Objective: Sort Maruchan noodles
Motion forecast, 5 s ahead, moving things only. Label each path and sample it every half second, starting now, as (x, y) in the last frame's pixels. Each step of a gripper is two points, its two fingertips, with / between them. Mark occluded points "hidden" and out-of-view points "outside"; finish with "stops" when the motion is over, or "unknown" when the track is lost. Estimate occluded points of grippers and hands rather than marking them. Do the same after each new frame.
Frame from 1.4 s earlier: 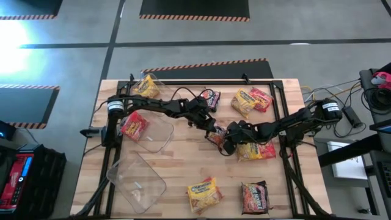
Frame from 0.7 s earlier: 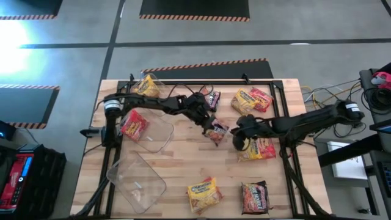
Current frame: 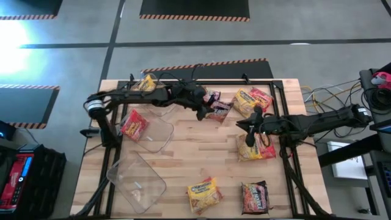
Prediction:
black and pink noodle packet: (218, 111) (198, 128) (178, 144) (160, 159) (155, 163) (150, 167) (143, 169) (135, 169) (131, 170) (131, 169) hidden
clear plastic container: (136, 182) (136, 182) (136, 182) (137, 182) (140, 181) (143, 180) (145, 177) (143, 175) (139, 176) stops
robot's left gripper: (212, 108)/(213, 110) (193, 117)/(195, 120) (173, 140)/(174, 144) (146, 162)/(147, 167) (141, 175)/(141, 180) (142, 172)/(143, 176) (135, 170)/(137, 174) (126, 172)/(131, 177) (119, 164)/(127, 170) (135, 166)/(140, 175) (155, 168)/(159, 179)

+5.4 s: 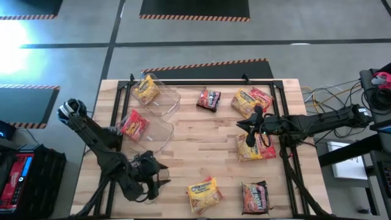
red noodle packet: (205, 193) (205, 193) (205, 193) (205, 193) (205, 193) (205, 193) (205, 193) (205, 192) (206, 190) (205, 187) (201, 183)
robot's left gripper: (169, 168)/(171, 179) (181, 163)/(183, 173) (189, 169)/(189, 180) (194, 183)/(193, 193) (195, 198)/(192, 208) (195, 206)/(192, 216) (198, 207)/(195, 218) (198, 207)/(195, 217) (198, 205)/(196, 215) (199, 205)/(196, 216) (200, 199)/(197, 210)
robot's right gripper: (236, 124)/(237, 123) (235, 126)/(236, 125) (223, 146)/(223, 145) (216, 167)/(216, 166) (215, 186)/(215, 185) (213, 195)/(213, 194) (215, 198)/(216, 197) (215, 201)/(215, 199) (215, 204)/(215, 203) (217, 204)/(217, 202) (216, 199)/(217, 198)

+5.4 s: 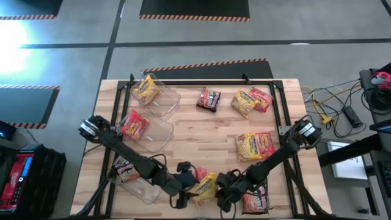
red noodle packet: (197, 183) (195, 183) (194, 183) (192, 182) stops
robot's left gripper: (200, 183)/(200, 194) (197, 172)/(201, 181) (197, 179)/(201, 187) (198, 177)/(202, 184) (199, 179)/(201, 182) (198, 178)/(200, 182) (198, 178)/(201, 183) (198, 182)/(202, 186) (198, 182)/(201, 185) (202, 181)/(203, 184) (204, 181)/(205, 183)
robot's right gripper: (216, 196)/(216, 195) (215, 194)/(215, 192) (213, 190)/(214, 189) (212, 189)/(212, 187) (211, 184)/(211, 183) (210, 182)/(210, 181) (209, 180)/(210, 178) (208, 180)/(209, 179) (209, 181)/(210, 180) (219, 183)/(219, 181) (222, 189)/(222, 188)

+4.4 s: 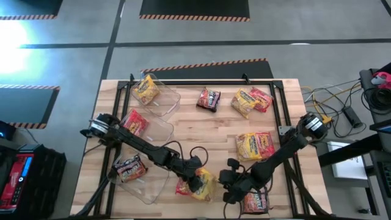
yellow noodle packet: (202, 185) (203, 187) (204, 189) (204, 190) (205, 191) (206, 192) (205, 191) (204, 189) (204, 188) (206, 178) (208, 166)
robot's left gripper: (200, 181)/(202, 184) (204, 182)/(205, 183) (205, 179)/(205, 180) (202, 180)/(203, 185) (202, 177)/(204, 185) (205, 177)/(207, 184) (204, 176)/(207, 183) (203, 178)/(207, 184) (203, 182)/(206, 187) (203, 183)/(206, 186) (206, 171)/(208, 175)
robot's right gripper: (218, 182)/(219, 180) (222, 187)/(222, 186) (217, 194)/(217, 192) (215, 195)/(216, 194) (216, 195)/(216, 193) (216, 194)/(216, 193) (216, 194)/(216, 193) (214, 191)/(214, 189) (214, 190)/(214, 188) (217, 187)/(217, 185) (227, 179)/(228, 174)

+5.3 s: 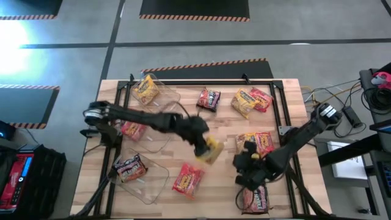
yellow noodle packet: (210, 150) (183, 99) (154, 85) (153, 90) (152, 92) stops
robot's left gripper: (208, 144)/(209, 147) (177, 91)/(179, 93) (151, 86)/(154, 88) (151, 91)/(153, 94) (148, 88)/(152, 92) (146, 73)/(152, 78) (190, 100)/(194, 107) (200, 135)/(204, 143) (195, 144)/(199, 152) (191, 172)/(193, 180) (191, 180)/(191, 189)
robot's right gripper: (233, 162)/(234, 156) (240, 130)/(243, 126) (239, 132)/(240, 128) stops

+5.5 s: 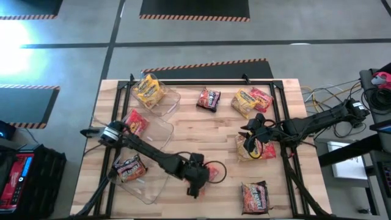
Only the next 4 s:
red noodle packet: (201, 177) (203, 171) (204, 169) stops
robot's left gripper: (205, 172)/(204, 181) (201, 172)/(200, 181) (198, 173)/(197, 182) (199, 177)/(199, 186) (199, 178)/(199, 187) (199, 178)/(199, 187) (199, 176)/(199, 186) (200, 176)/(200, 185) (199, 165)/(200, 174)
robot's right gripper: (239, 132)/(240, 129) (239, 133)/(240, 129) (239, 133)/(240, 129) (238, 132)/(240, 128) (228, 145)/(229, 142) (215, 166)/(216, 164) (209, 176)/(210, 174) stops

